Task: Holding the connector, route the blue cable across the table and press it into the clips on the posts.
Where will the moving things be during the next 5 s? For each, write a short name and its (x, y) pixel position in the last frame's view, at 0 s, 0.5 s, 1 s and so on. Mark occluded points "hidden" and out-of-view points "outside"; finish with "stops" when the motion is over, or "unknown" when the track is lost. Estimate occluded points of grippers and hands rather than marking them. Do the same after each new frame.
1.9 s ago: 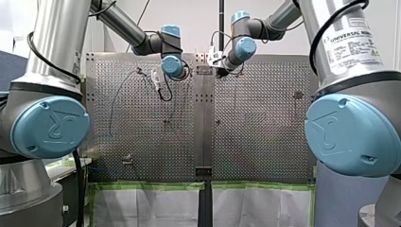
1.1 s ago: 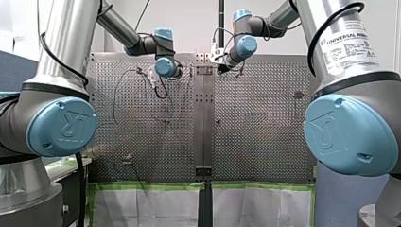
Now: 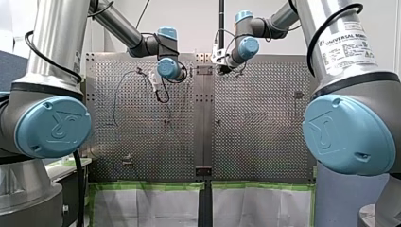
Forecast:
robot's left gripper: (182, 74) (182, 74) (180, 75) (180, 78) (181, 74) (180, 76) (175, 74) (178, 78) (174, 92) (172, 88) (173, 85)
robot's right gripper: (221, 71) (221, 73) (221, 73) (220, 73) (221, 73) (222, 73) (226, 74) stops

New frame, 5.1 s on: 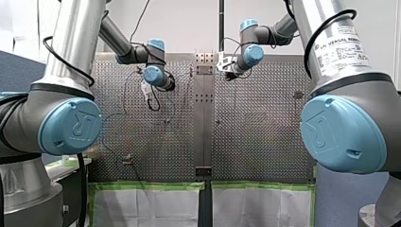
robot's left gripper: (173, 84) (176, 84) (183, 65) (189, 50) (203, 55) (210, 59) (205, 65) (205, 72) (204, 70) (205, 76) (204, 76)

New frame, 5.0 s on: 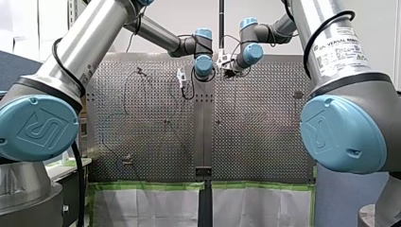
blue cable with connector: (150, 110) (151, 111) (152, 112) (155, 113) (158, 114) (161, 114) (162, 114) (164, 114) stops
robot's left gripper: (204, 76) (201, 78) (205, 84) (207, 104) (206, 116) (208, 126) (211, 126) (212, 124) (208, 121) (206, 118) (205, 120)
robot's right gripper: (226, 74) (227, 82) (229, 94) (232, 103) (235, 111) (239, 116) (242, 119) (245, 122) (249, 121) (252, 118) (249, 121)

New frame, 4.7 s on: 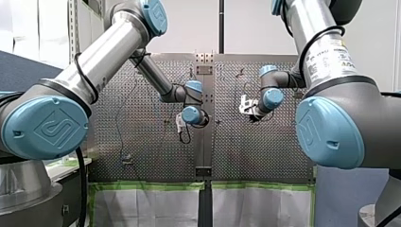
robot's left gripper: (206, 119) (205, 121) (208, 119) (214, 119) (228, 112) (240, 117) (239, 111) (237, 120) (238, 117) (236, 120) (236, 120)

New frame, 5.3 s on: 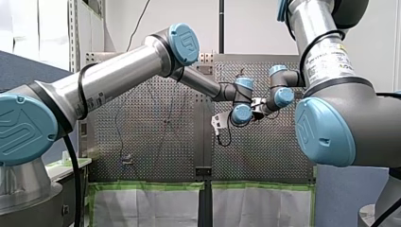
blue cable with connector: (167, 111) (169, 110) (171, 108) (174, 105) (178, 102) stops
robot's left gripper: (236, 119) (235, 107) (231, 86) (236, 81) (237, 78) (234, 79) stops
robot's right gripper: (252, 117) (252, 111) (251, 93) (256, 76) (261, 56) (258, 52) stops

